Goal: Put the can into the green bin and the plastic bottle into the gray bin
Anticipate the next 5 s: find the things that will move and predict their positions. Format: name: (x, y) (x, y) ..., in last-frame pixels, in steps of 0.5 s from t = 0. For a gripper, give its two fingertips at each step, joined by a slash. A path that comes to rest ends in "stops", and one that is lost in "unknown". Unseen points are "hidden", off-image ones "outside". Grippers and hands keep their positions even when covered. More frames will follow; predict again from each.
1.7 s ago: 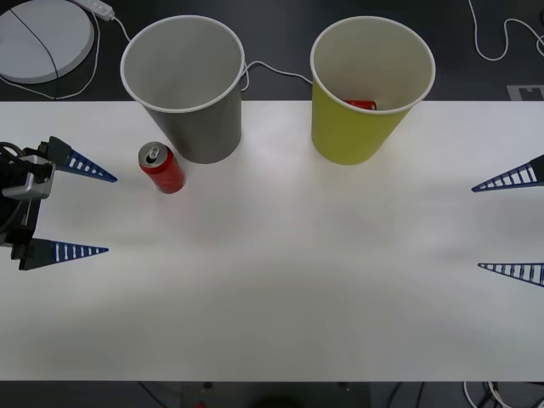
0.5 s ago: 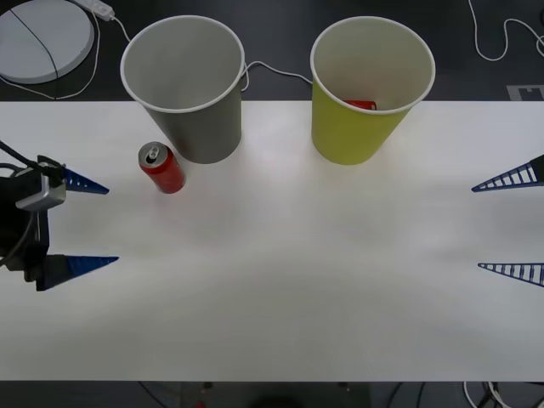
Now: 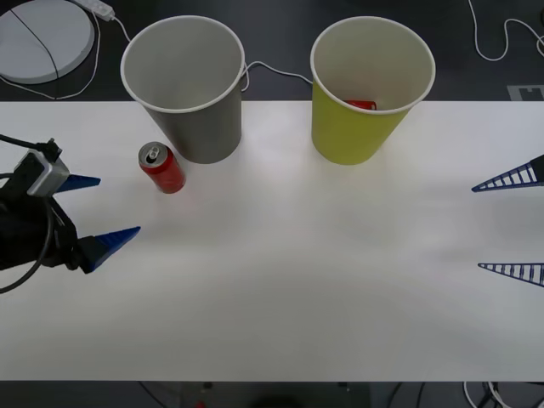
red soda can: (162, 167) (162, 167) (162, 167) (162, 167) (162, 167) (162, 167) (162, 167) (162, 167) (159, 167) (155, 168) (142, 178)
robot's left gripper: (137, 231)/(101, 185) (153, 214)/(108, 183) (154, 211)/(109, 185) (157, 209)/(113, 187) (166, 202)/(122, 185) (175, 192)/(131, 178) (185, 180)/(141, 168) (190, 173)/(147, 162) (180, 170)/(157, 164) (172, 170)/(161, 167) (161, 181)/(150, 177)

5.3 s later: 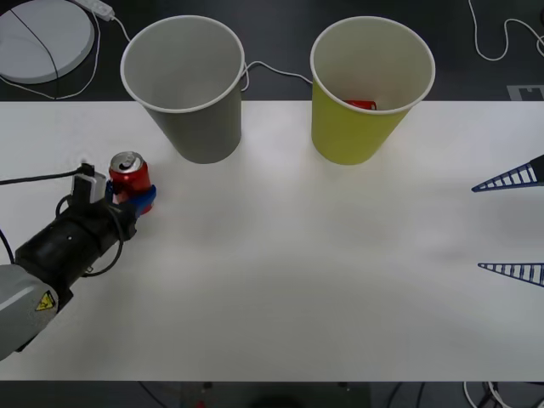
red soda can: (132, 183) (114, 183) (110, 181) (104, 165) (110, 162) (149, 125) (223, 64) (333, 21) (380, 7) (392, 17) (365, 100)
robot's left gripper: (150, 186)/(140, 182) (133, 188)/(123, 182) (128, 191)/(120, 183) (122, 180)/(114, 171) (123, 180)/(118, 167) (158, 147)/(152, 133) (227, 90)/(222, 76) (335, 43)/(326, 31) (395, 15)/(384, 4) (405, 21)/(390, 6) (418, 38)/outside

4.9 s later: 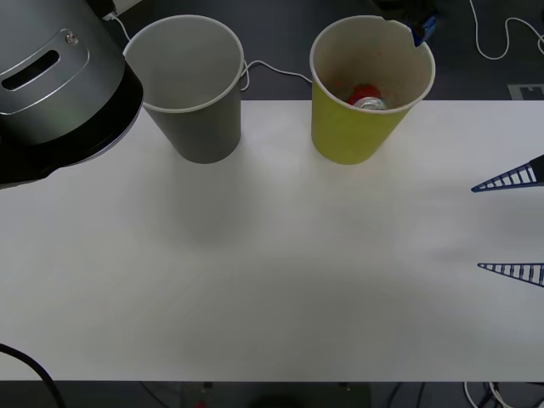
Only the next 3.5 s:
robot's left gripper: (417, 37)/outside (419, 39)/outside (375, 41)/outside (279, 72)/(258, 16) (184, 110)/(172, 51) (127, 158)/(127, 96) (94, 204)/(104, 139) (83, 239)/(99, 174)

